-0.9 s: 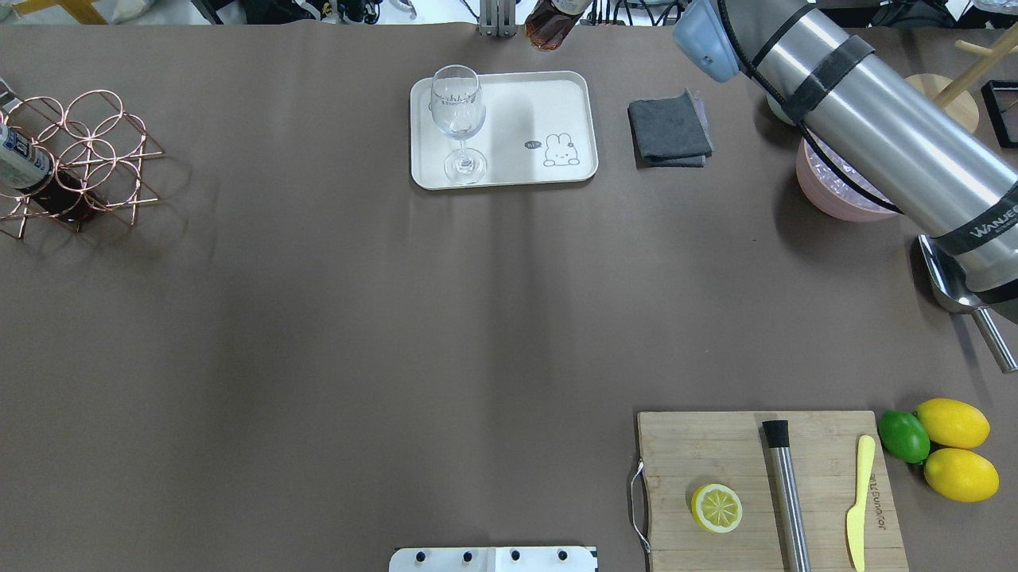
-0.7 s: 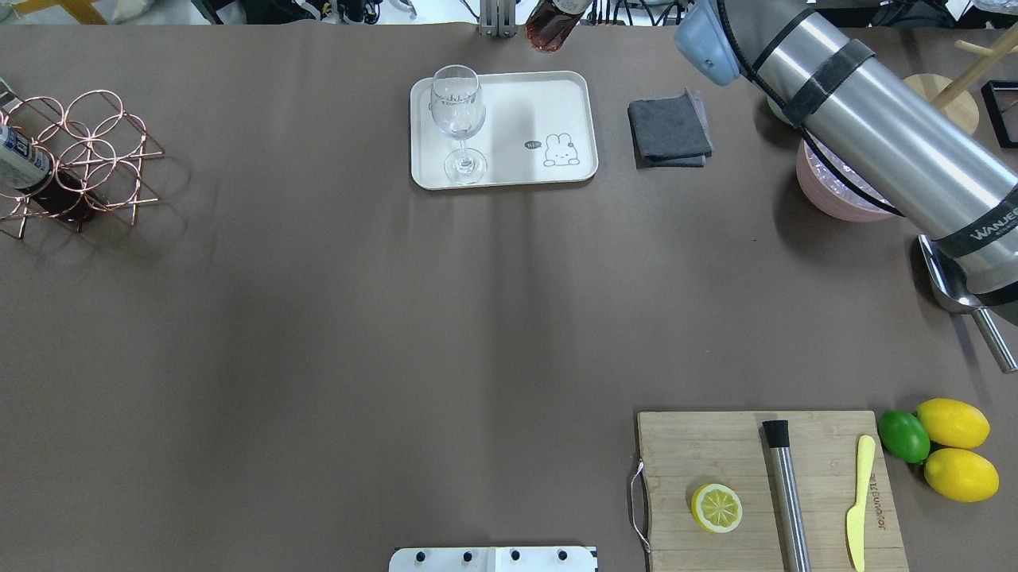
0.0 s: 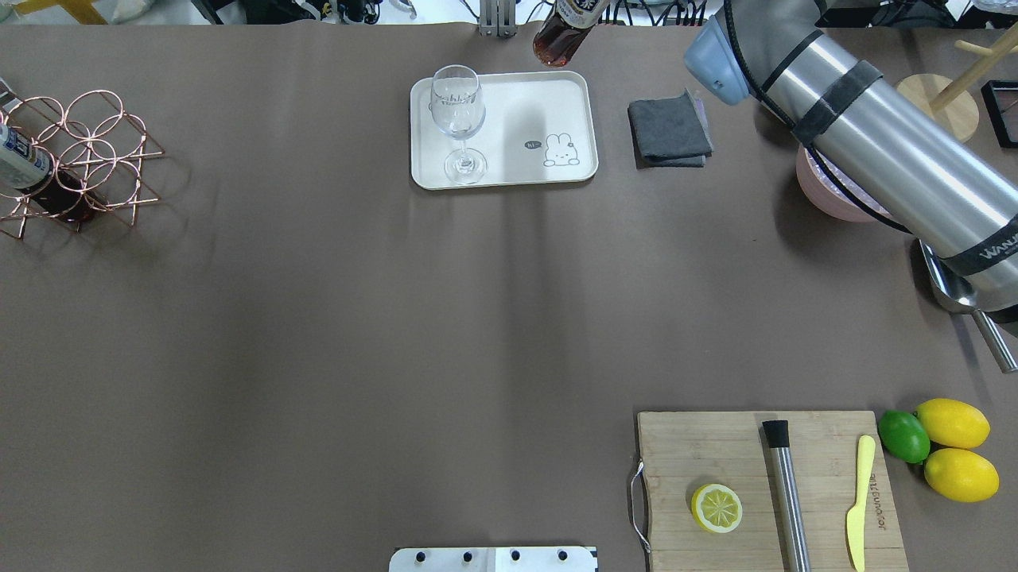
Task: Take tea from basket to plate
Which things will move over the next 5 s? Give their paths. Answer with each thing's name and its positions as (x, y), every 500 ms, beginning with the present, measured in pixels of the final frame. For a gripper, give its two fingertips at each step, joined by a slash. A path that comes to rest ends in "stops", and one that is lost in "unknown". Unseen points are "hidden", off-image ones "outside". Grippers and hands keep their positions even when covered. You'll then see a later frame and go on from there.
tea bottle with white cap: (574, 18) (571, 48) (568, 78) (567, 85) (566, 89) (570, 88) (574, 89) (574, 89) (569, 90) stops
robot's right gripper: outside (590, 6)/(611, 9) (584, 33)/(605, 36) (579, 43)/(600, 46) (575, 41)/(597, 44) (578, 40)/(600, 43) (584, 42)/(605, 44) (584, 42)/(605, 44) (580, 40)/(608, 43) (568, 33)/(624, 40) (573, 36)/(631, 42)

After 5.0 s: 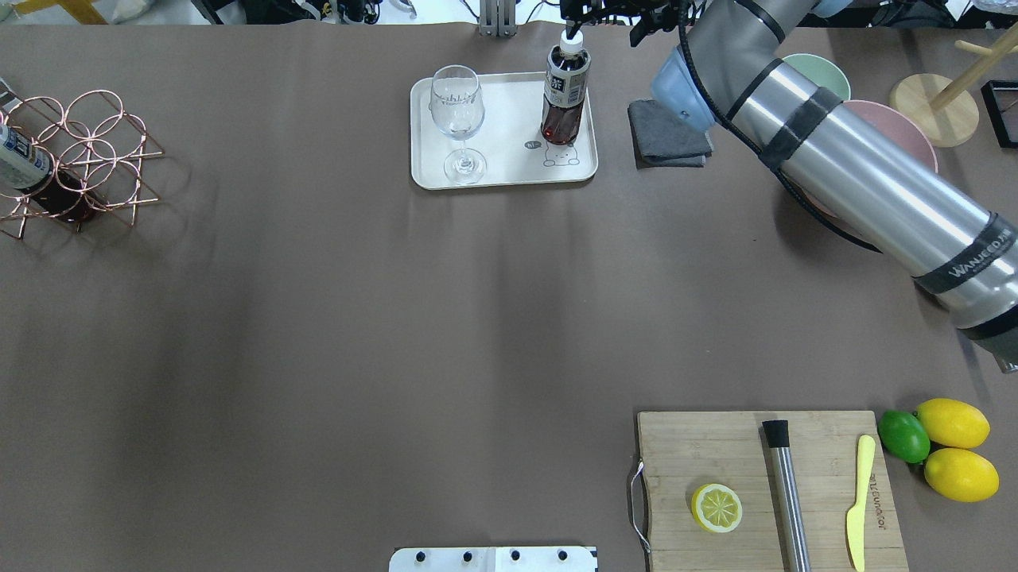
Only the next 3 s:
robot's right gripper: (573, 36)/(632, 43) (681, 76)/(737, 75) (860, 117)/(919, 104) outside outside outside outside

